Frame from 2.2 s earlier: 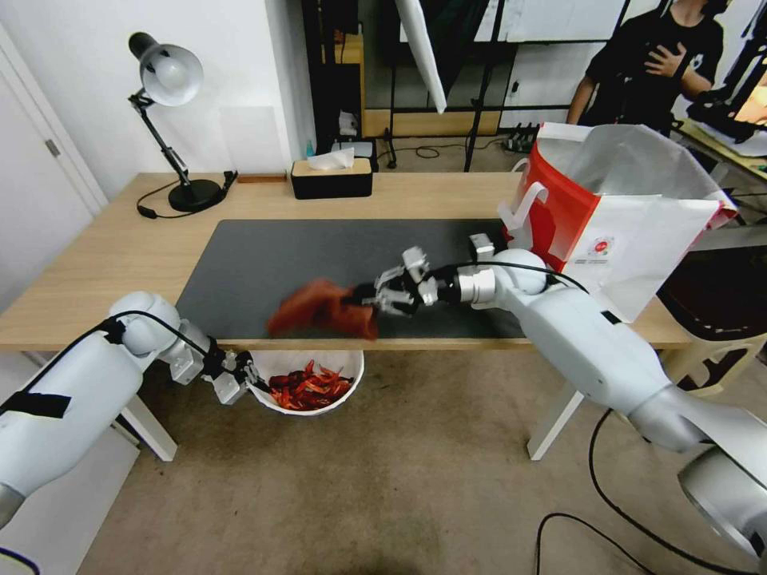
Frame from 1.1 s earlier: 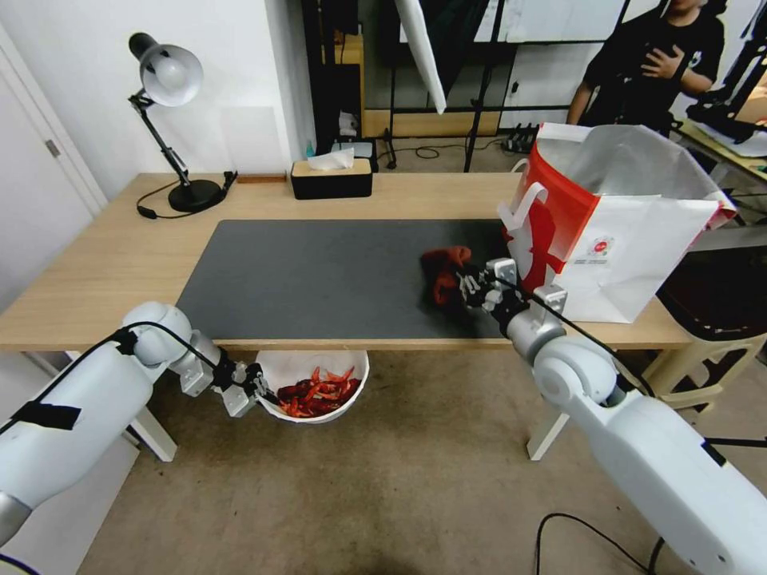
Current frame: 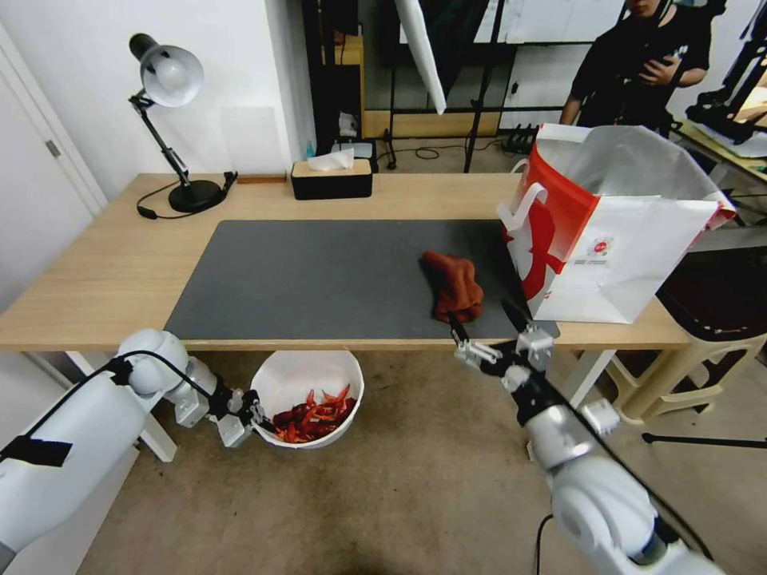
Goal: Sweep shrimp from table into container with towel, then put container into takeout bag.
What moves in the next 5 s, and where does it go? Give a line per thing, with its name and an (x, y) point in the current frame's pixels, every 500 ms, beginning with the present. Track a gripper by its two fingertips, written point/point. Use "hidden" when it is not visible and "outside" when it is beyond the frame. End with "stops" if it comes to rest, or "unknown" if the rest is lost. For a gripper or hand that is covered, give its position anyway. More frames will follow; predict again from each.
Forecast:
white round container: (307, 397) (324, 410) (346, 437) (347, 398) (348, 343) (367, 232) (437, 167) (502, 116) (557, 95) (611, 74) (602, 92)
pile of red shrimp: (312, 418) (327, 437) (349, 466) (351, 428) (356, 375) (375, 268) (439, 204) (501, 156) (552, 138) (603, 120) (591, 133)
robot's left gripper: (273, 431)/(273, 431) (282, 441)/(282, 441) (299, 462)/(299, 462) (294, 437)/(293, 437) (303, 381)/(303, 381) (331, 295)/(331, 296) (404, 226)/(404, 227) (459, 185)/(459, 185) (520, 150)/(520, 150) (555, 148)/(555, 148) (544, 160)/(543, 160)
robot's right gripper: (503, 301)/(451, 311) (509, 343)/(453, 355) (516, 361)/(459, 375) (548, 369)/(488, 378) (554, 383)/(494, 390) (544, 384)/(486, 392) (542, 387)/(483, 395) (540, 389)/(481, 396) (542, 388)/(483, 395) (549, 389)/(490, 395) (554, 388)/(496, 394)

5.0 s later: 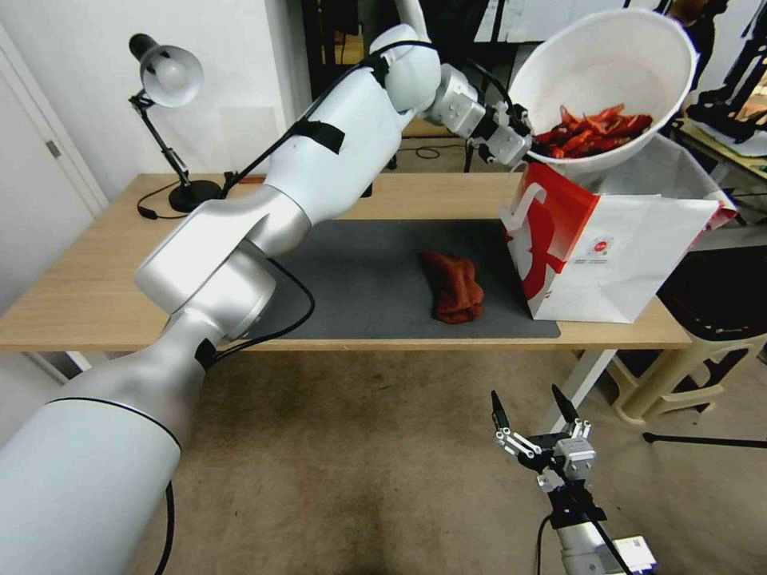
white round container: (602, 92) (605, 115) (604, 172) (602, 220) (598, 230) stops
pile of red shrimp: (591, 133) (593, 153) hidden hidden hidden hidden hidden hidden hidden hidden hidden
robot's left gripper: (544, 160)/(543, 160) (545, 176)/(544, 176) (564, 163)/(549, 179) (583, 135)/(545, 181) (620, 65)/(614, 138) (586, 94)/(640, 130) (488, 125)/(545, 137) (364, 200)/(415, 208) (274, 254)/(326, 259) (226, 318)/(284, 319) (227, 356)/(286, 357)
robot's right gripper: (554, 388)/(496, 394) (553, 388)/(495, 394) (552, 387)/(495, 393) (550, 386)/(493, 392) (551, 387)/(494, 394) (550, 386)/(493, 393) (551, 385)/(494, 392) (555, 380)/(497, 387) (553, 375)/(494, 383) (564, 363)/(504, 367) (565, 364)/(506, 366)

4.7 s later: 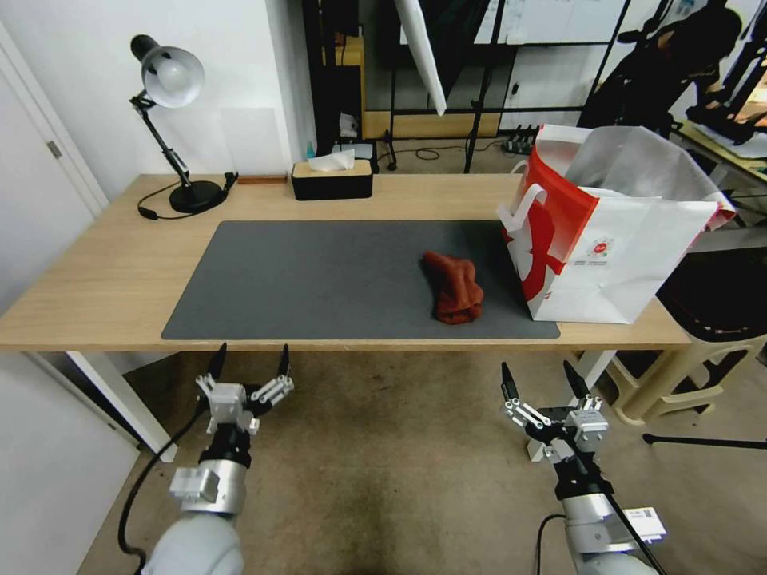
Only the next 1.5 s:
robot's left gripper: (225, 333)/(283, 333) (227, 372)/(285, 369) stops

